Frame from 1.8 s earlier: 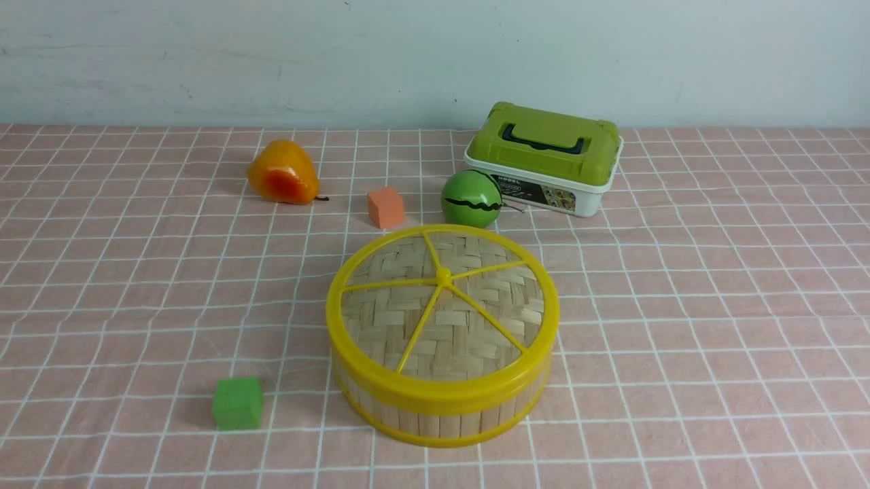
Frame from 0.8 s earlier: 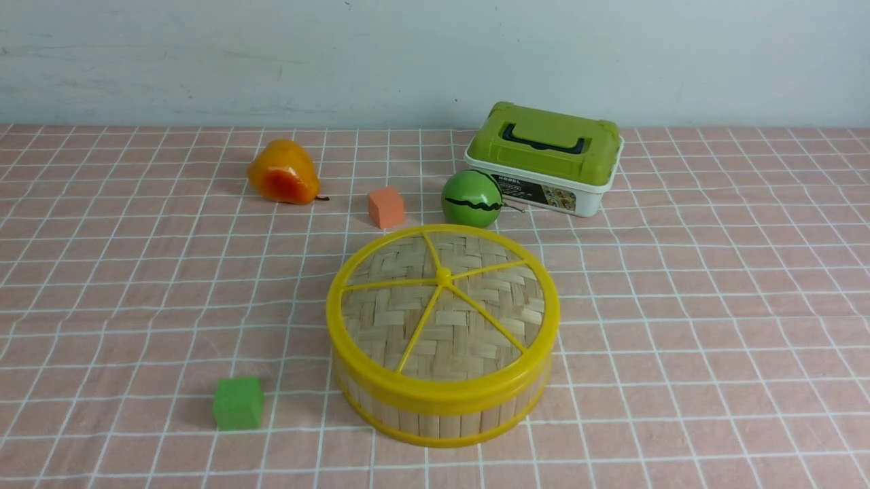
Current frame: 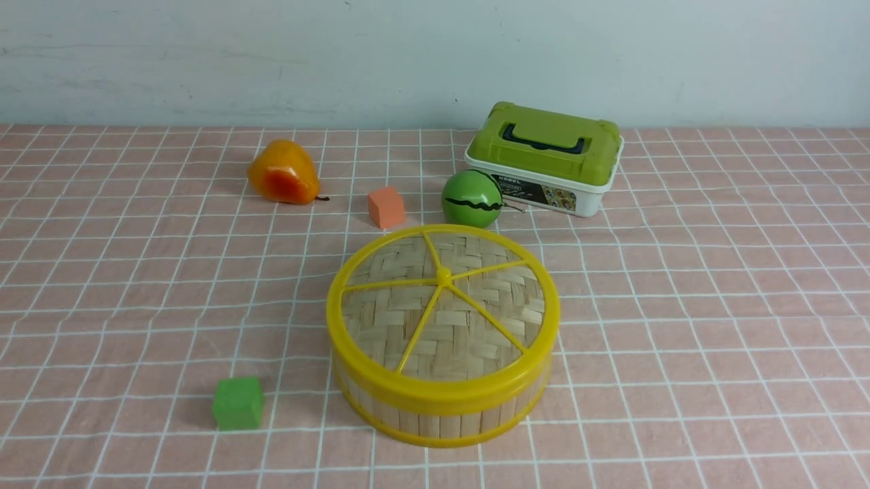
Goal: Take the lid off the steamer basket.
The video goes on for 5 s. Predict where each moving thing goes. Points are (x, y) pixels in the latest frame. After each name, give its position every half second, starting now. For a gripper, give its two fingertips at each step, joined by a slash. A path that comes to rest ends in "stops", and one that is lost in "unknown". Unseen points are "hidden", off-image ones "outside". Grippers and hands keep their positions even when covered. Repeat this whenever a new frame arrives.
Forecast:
yellow-rimmed woven steamer lid: (443, 311) (443, 311) (443, 311) (443, 311) (443, 311) (443, 311) (447, 317) (452, 327) (453, 327) (453, 327) (458, 299)
robot's right gripper: outside outside outside outside (610, 247)/(612, 245) (470, 246)/(495, 231) (429, 266)/(458, 252) (437, 275)/(465, 261) (417, 290)/(458, 267) (430, 298)/(463, 277) (439, 289)/(448, 284)

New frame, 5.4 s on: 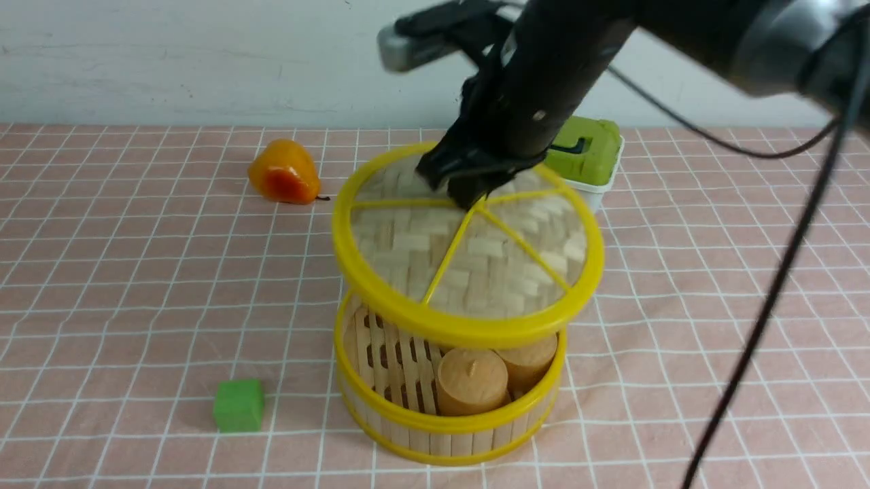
yellow-rimmed woven steamer lid: (469, 243) (744, 308) (725, 352) (699, 369) stops
robot's right gripper: (459, 198)/(469, 192) (726, 249)/(738, 246) (700, 314)/(710, 312) (690, 322)/(730, 316) (808, 217)/(823, 213) outside outside outside outside outside outside

